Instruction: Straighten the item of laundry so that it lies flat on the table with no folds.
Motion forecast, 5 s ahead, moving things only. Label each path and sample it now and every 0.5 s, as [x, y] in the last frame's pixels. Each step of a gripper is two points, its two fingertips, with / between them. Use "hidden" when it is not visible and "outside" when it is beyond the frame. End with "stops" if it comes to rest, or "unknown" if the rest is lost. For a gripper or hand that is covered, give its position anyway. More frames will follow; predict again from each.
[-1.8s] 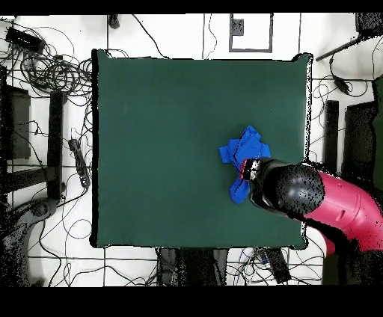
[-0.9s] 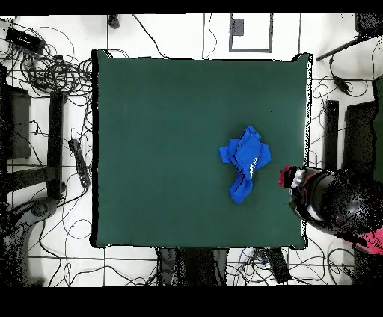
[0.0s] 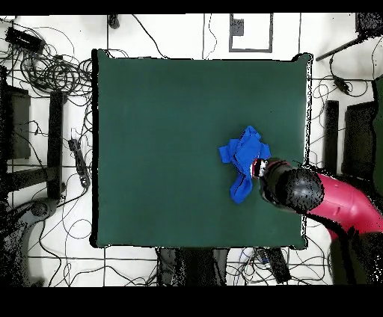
blue cloth garment: [245, 160] [245, 160] [245, 160] [247, 161] [253, 162] [266, 164] stops
gripper: [263, 161]/[276, 164] [241, 159]/[254, 160] [225, 155]/[237, 156] [224, 162]/[235, 162] [245, 163]/[256, 164] [282, 169]/[294, 172] [295, 174]/[307, 178] [286, 170]/[299, 173] [279, 167]/[291, 170] [272, 169]/[285, 172] [260, 169]/[272, 172]

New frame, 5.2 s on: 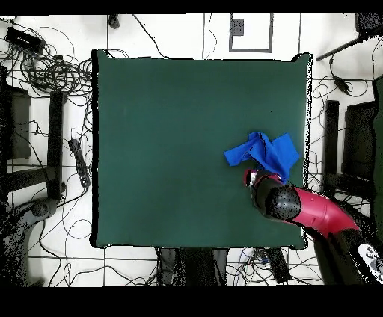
gripper: [254, 170]/[266, 172] [246, 173]/[257, 174] [244, 173]/[255, 175] [258, 177]/[269, 179] [282, 175]/[294, 178] [277, 168]/[291, 172] [278, 163]/[291, 166] [276, 152]/[289, 155] [268, 143]/[280, 146] [256, 150]/[268, 153] [251, 152]/[262, 154]

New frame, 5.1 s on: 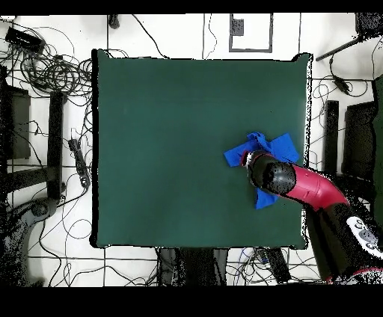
blue cloth garment: [266, 164] [265, 164] [264, 163] [266, 161] [272, 154] [274, 149] [249, 138] [214, 135] [184, 129] [176, 127] [178, 129]
gripper: [251, 152]/[262, 155] [250, 150]/[261, 152] [254, 149]/[254, 149] [260, 147]/[261, 147] [278, 144]/[279, 144] [279, 141]/[279, 141] [255, 132]/[256, 132] [215, 130]/[215, 130] [177, 121]/[178, 121] [169, 113]/[170, 114] [180, 113]/[180, 114]

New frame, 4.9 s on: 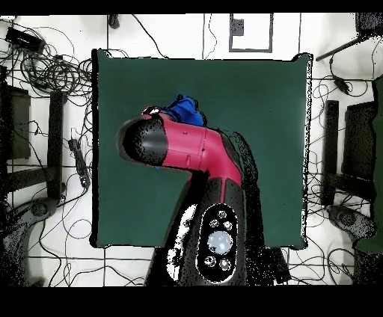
blue cloth garment: [177, 129] [186, 129] [203, 137] [244, 159] [252, 164] stops
gripper: [177, 115]/[178, 115] [193, 113]/[193, 113] [219, 131]/[220, 131] [261, 160]/[262, 160] [267, 166]/[275, 172] [258, 158]/[268, 165] [255, 155]/[266, 162] [250, 158]/[261, 164] [251, 151]/[262, 157] [247, 144]/[258, 151] [235, 144]/[246, 149]

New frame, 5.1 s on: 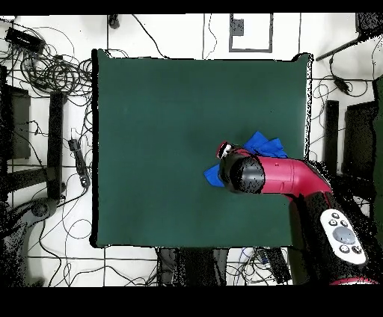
gripper: [233, 145]/[244, 151] [245, 153]/[255, 159] [257, 153]/[266, 160] [263, 146]/[273, 153] [268, 147]/[278, 154] [272, 145]/[281, 152] [276, 148]/[277, 149] [274, 148]/[274, 148] [264, 142]/[274, 149] [263, 142]/[273, 149] [259, 145]/[268, 152]

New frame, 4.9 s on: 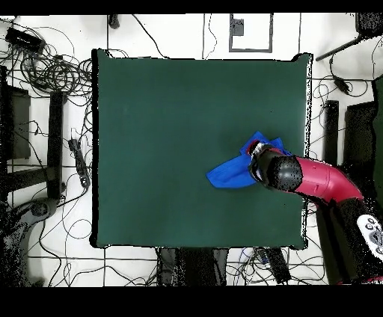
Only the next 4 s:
gripper: [260, 144]/[269, 151] [258, 149]/[267, 156] [273, 151]/[282, 159] [291, 150]/[299, 159] [296, 159]/[296, 159] [293, 157]/[293, 157] [299, 157]/[299, 157] [297, 155]/[299, 157] [300, 153]/[309, 165]

